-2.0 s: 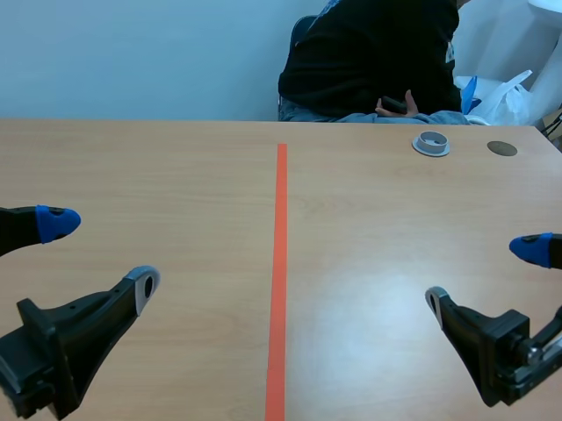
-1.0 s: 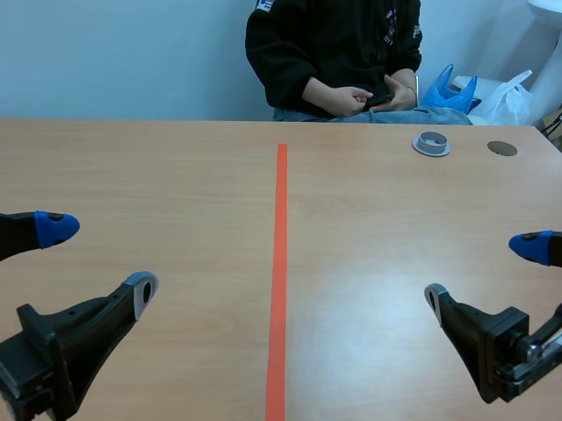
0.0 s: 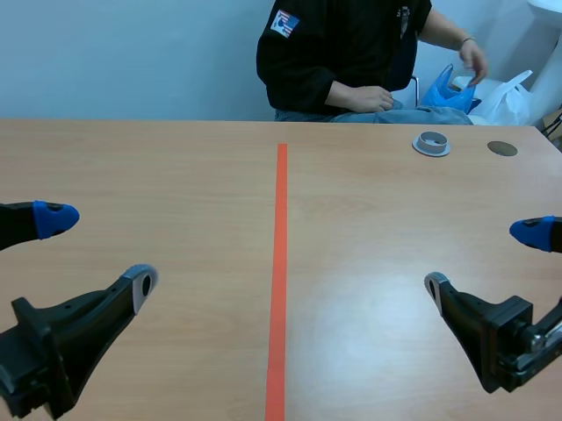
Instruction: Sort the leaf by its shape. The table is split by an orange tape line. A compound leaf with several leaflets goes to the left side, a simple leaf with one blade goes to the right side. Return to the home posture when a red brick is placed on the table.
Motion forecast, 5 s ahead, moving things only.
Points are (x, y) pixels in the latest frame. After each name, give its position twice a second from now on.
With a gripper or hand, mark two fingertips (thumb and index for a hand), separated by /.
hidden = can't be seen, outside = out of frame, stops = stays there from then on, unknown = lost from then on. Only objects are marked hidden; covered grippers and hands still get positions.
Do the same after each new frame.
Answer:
white card with branching lobed leaf: hidden hidden (450, 108) (420, 38) (411, 26) (297, 207) (274, 276) (275, 282) stops
hand on the left: (389, 93)/(393, 103) (400, 97)/(404, 106) (400, 95)/(406, 105) (417, 57)/(419, 69) (414, 57)/(414, 69) (311, 219)/(267, 234) (310, 289)/(227, 288) (333, 144)/(304, 147) (377, 96)/(367, 104) (428, 84)/(422, 94) (416, 93)/(424, 103)
hand on the right: (468, 67)/(471, 85) (439, 104)/(448, 106) (444, 100)/(458, 96) (433, 23)/(435, 20) (440, 7)/(443, 15) (449, 73)/(452, 85) (437, 96)/(443, 106) (419, 89)/(434, 100) (407, 68)/(425, 79) (397, 44)/(416, 55) (446, 49)/(460, 56)
robot's left gripper: (77, 222)/(147, 268) (80, 230)/(150, 275) (84, 231)/(152, 279) (84, 232)/(152, 279) (84, 232)/(152, 279) (84, 232)/(152, 279) (84, 232)/(152, 279) (84, 232)/(152, 279) (84, 232)/(152, 279) (85, 234)/(152, 287) (85, 234)/(152, 286)
robot's right gripper: (437, 279)/(516, 234) (437, 273)/(517, 230) (437, 273)/(517, 230) (437, 273)/(517, 230) (437, 273)/(517, 230) (437, 273)/(517, 230) (437, 273)/(517, 230) (437, 277)/(517, 234) (408, 256)/(474, 204) (330, 288)/(379, 234) (249, 315)/(295, 256)

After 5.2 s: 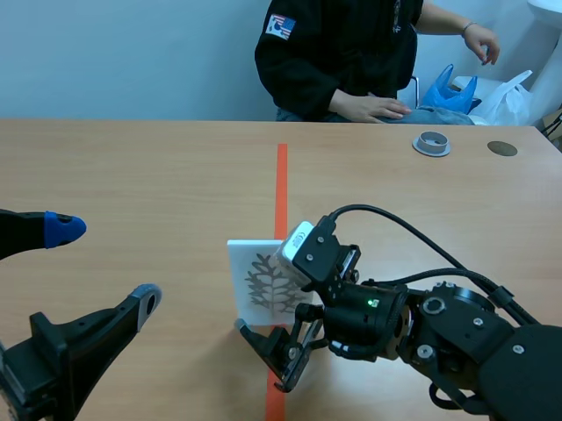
white card with branching lobed leaf: (275, 282) (273, 273) (289, 234) (379, 221) (468, 207) (537, 198) (522, 206) (513, 211) stops
white card with narrow leaf: hidden hidden hidden hidden hidden (404, 65) (391, 76) (384, 84) (387, 87) (391, 90) (375, 111)
hand on the left: (394, 102)/(410, 111) (401, 100)/(415, 111) (401, 101)/(415, 112) (403, 94)/(411, 106) (404, 88)/(407, 99) (402, 82)/(402, 94) (383, 81)/(395, 94) (372, 84)/(390, 97) (371, 91)/(386, 104) (370, 98)/(383, 111) (359, 120)/(361, 134)
hand on the right: (482, 60)/(492, 63) (439, 99)/(444, 105) (432, 105)/(440, 108) (427, 81)/(433, 87) (422, 57)/(426, 66) (416, 41)/(418, 52) (409, 58)/(407, 69) (401, 74)/(400, 85) (395, 87)/(398, 99) (389, 100)/(396, 114) (385, 108)/(395, 123)
robot's left gripper: (85, 234)/(152, 286) (85, 234)/(152, 286) (85, 234)/(152, 286) (85, 239)/(152, 292) (86, 241)/(153, 294) stops
robot's right gripper: (241, 320)/(279, 267) (263, 298)/(271, 288) (285, 246)/(287, 243) (428, 200)/(432, 198) (555, 190)/(559, 190) (538, 193)/(542, 194) (511, 210)/(515, 210) (491, 211)/(534, 215) (511, 176)/outside (498, 181)/outside (437, 229)/(528, 187)

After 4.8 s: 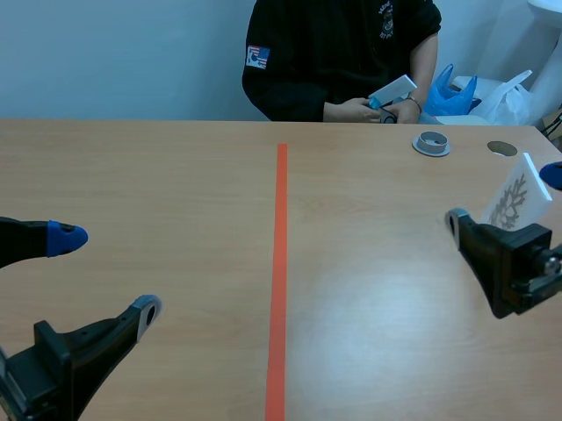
white card with narrow leaf: (393, 92) (348, 139) (304, 187) (270, 229) (274, 253) (278, 277) (280, 287) stops
hand on the left: (370, 102)/(380, 115) (342, 148)/(333, 163) (315, 194)/(286, 210) (298, 222)/(254, 239) (319, 176)/(284, 193) (340, 130)/(314, 147) (369, 111)/(370, 120) (370, 116)/(374, 123) (372, 115)/(375, 122) (414, 82)/(414, 93) (417, 49)/(420, 63)
robot's left gripper: (86, 245)/(153, 298) (87, 245)/(153, 298) (87, 245)/(153, 298) (87, 245)/(153, 298) (87, 255)/(152, 309) (123, 237)/(184, 296) (171, 259)/(221, 310) (238, 276)/(284, 327) (265, 273)/(309, 324) (278, 287)/(294, 305) (285, 295)/(286, 296)
robot's right gripper: (461, 209)/(549, 172) (422, 249)/(511, 207) (400, 264)/(486, 222) (401, 267)/(487, 225) (401, 267)/(487, 225) (401, 267)/(487, 225) (402, 269)/(488, 225) (407, 266)/(494, 222) stops

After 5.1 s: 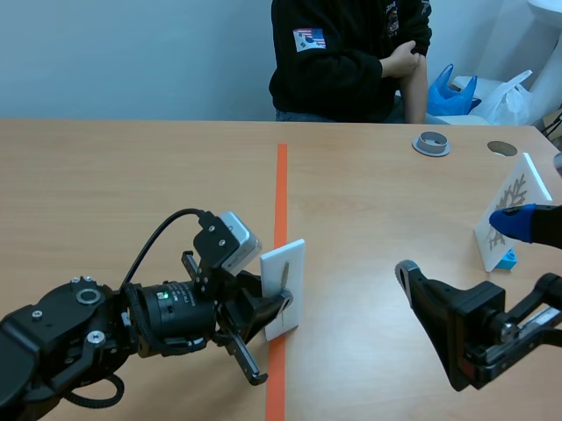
white card with narrow leaf: (283, 289) (202, 153) (68, 120) (30, 172) (12, 198) (25, 211) stops
hand on the left: (414, 43)/(419, 57) (441, 70)/(435, 80) (435, 111)/(436, 120) outside outside outside outside outside outside outside outside
hand on the right: outside outside outside (410, 121)/(422, 124) (411, 121)/(425, 123) (413, 121)/(426, 123) (415, 121)/(428, 123) (416, 120)/(429, 123) (430, 119)/(443, 123) (450, 117)/(462, 123) (439, 116)/(448, 122)
robot's left gripper: (287, 295)/(287, 295) (216, 166)/(217, 167) (76, 126)/(76, 126) (34, 173)/(35, 173) (17, 204)/(18, 204) (17, 216)/(44, 215) outside/(57, 166) (25, 120)/(88, 132) (104, 195)/(165, 220) (134, 225)/(203, 247) (132, 217)/(200, 239)
robot's right gripper: (407, 266)/(494, 222) (406, 257)/(494, 213) (406, 257)/(494, 213) (406, 257)/(494, 213) (406, 257)/(494, 213) (406, 257)/(494, 213) (406, 257)/(494, 213) (406, 257)/(494, 213) (441, 242)/(533, 199) (445, 240)/(538, 197) (445, 240)/(538, 197)

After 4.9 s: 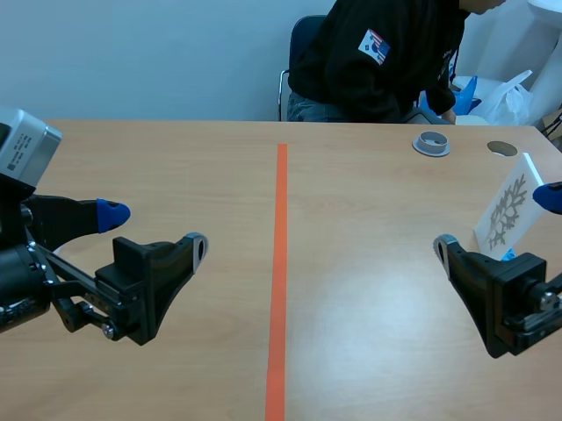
small white card with round leaf: hidden hidden hidden (381, 118) (290, 223) (272, 293) stops
hand on the left: outside outside outside (379, 121)/(376, 134) (297, 215)/(267, 237) (307, 264)/(263, 271) (357, 162)/(337, 166) (372, 121)/(364, 125) (366, 121)/(361, 126) (366, 121)/(361, 126) (374, 122)/(368, 127)
hand on the right: (442, 118)/(451, 125) (428, 107)/(435, 114) (414, 95)/(419, 103) (399, 92)/(406, 101) (381, 118)/(406, 124) (383, 122)/(405, 125) (381, 121)/(400, 125) (383, 122)/(399, 125) (386, 122)/(400, 125) stops
robot's left gripper: (132, 216)/(201, 238) (123, 200)/(190, 221) (116, 253)/(184, 289) (115, 252)/(184, 291) (114, 254)/(183, 298) (115, 243)/(183, 285) (127, 246)/(191, 293) (178, 271)/(232, 315) (229, 278)/(277, 326) (257, 275)/(300, 326) (275, 285)/(284, 296)

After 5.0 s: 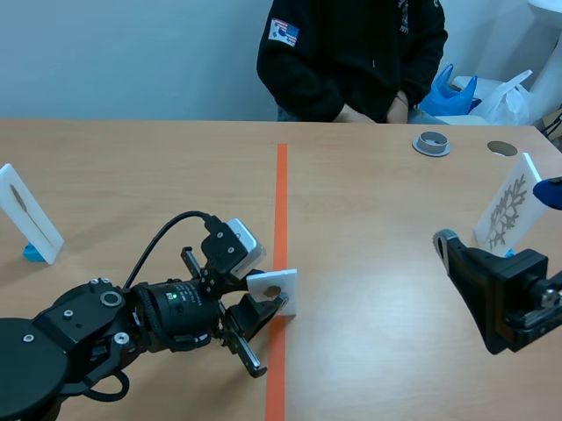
small white card with round leaf: (273, 294) (267, 274) (186, 258) (55, 242) (29, 253) (28, 270) (35, 274) (37, 275) (37, 275) hidden hidden
white card with red brick base: hidden hidden hidden hidden hidden (515, 75) (430, 96) (396, 98) (392, 95) (388, 89) (381, 88)
hand on the left: (374, 122)/(368, 127) (380, 123)/(374, 129) (383, 123)/(376, 130) (384, 123)/(377, 130) (387, 122)/(380, 127) (391, 120)/(382, 124) (394, 115)/(385, 123) (388, 111)/(395, 121) (382, 106)/(392, 114) (374, 102)/(386, 111) (378, 101)/(376, 111)
hand on the right: (389, 122)/(398, 127) (414, 106)/(420, 112) (429, 106)/(435, 112) (437, 116)/(445, 122) (464, 99)/(473, 102) (495, 76)/(505, 75) (433, 84)/(438, 94) (401, 88)/(402, 105) (401, 87)/(394, 105) (404, 88)/(392, 102) (400, 86)/(394, 100)
robot's left gripper: (275, 285)/(284, 296) (281, 288)/(281, 289) (205, 237)/(206, 237) (32, 226)/(32, 226) (29, 255)/(30, 255) (29, 268)/(29, 268) outside/(52, 259) outside/(74, 260) (79, 239)/(146, 272) (159, 248)/(226, 290) (158, 243)/(226, 284)
robot's right gripper: (445, 235)/(539, 192) (445, 235)/(538, 192) (445, 233)/(539, 190) (445, 213)/(539, 170) (445, 213)/(539, 170) (445, 213)/(539, 170) (445, 213)/(539, 170) (445, 213)/(539, 170) (445, 218)/(539, 175) (445, 223)/(538, 181) (445, 223)/(538, 181)

